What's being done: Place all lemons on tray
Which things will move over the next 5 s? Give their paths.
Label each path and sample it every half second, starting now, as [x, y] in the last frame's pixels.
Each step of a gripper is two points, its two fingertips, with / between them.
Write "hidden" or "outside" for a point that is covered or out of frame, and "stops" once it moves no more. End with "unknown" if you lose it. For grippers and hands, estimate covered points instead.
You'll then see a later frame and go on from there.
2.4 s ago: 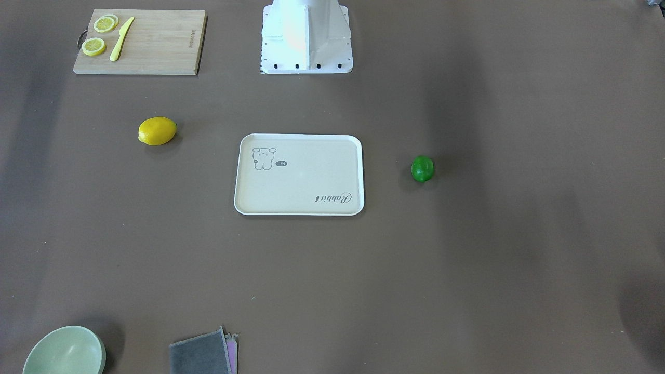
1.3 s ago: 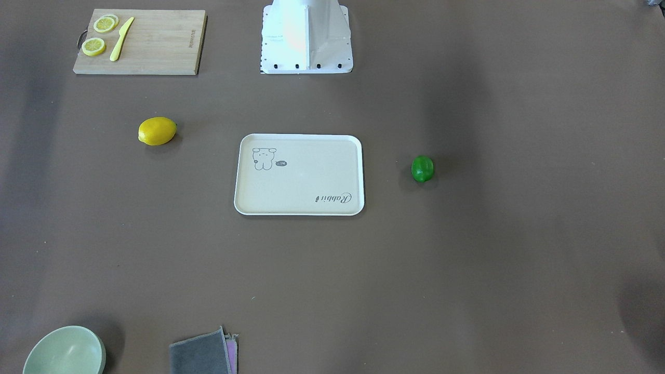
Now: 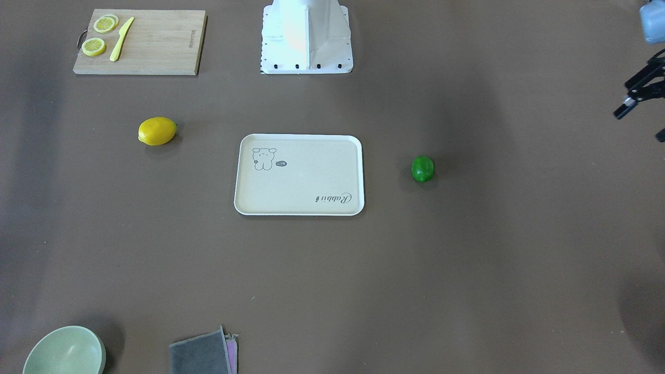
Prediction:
green lime: [422, 168] [422, 168] [422, 168] [422, 168] [416, 168] [396, 165] [373, 168] [361, 174] [352, 180] stops
robot's left gripper: [656, 138]/[617, 118] [540, 158]/[506, 142] [464, 163]/[433, 153] [438, 173]/[406, 165] [423, 172]/[402, 168] [405, 169]/[388, 165] [364, 170]/[347, 166] [349, 176]/[327, 170] [373, 184]/[337, 173] [416, 202]/[379, 188] [430, 209]/[392, 194]
robot's right gripper: outside outside [11, 152]/outside [16, 153]/outside [16, 153]/outside [16, 153]/outside [21, 152]/outside [49, 146]/[9, 148] [64, 131]/[31, 125] [107, 129]/[82, 116] [152, 131]/[130, 114]

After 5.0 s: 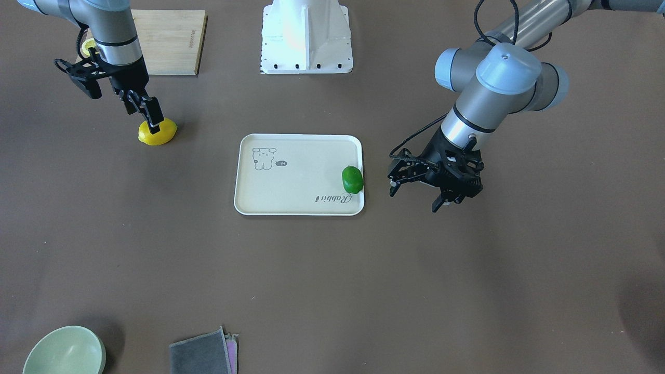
yellow lemon: [157, 131] [155, 130] [171, 128] [192, 128] [235, 140] [269, 165] [274, 171] [258, 158] stops
robot's left gripper: [431, 209]/[393, 195] [434, 211]/[395, 196] [433, 211]/[395, 196] [434, 211]/[396, 196] [435, 210]/[396, 196] [435, 210]/[397, 196] [459, 212]/[420, 197] [588, 228]/[538, 210] outside outside outside
robot's right gripper: [154, 132]/[133, 114] [164, 136]/[144, 118] [162, 137]/[150, 124] [204, 136]/[189, 122] [253, 145]/[232, 135] [269, 153]/[236, 139] [227, 152]/[187, 140] [115, 159]/[64, 156] outside outside outside

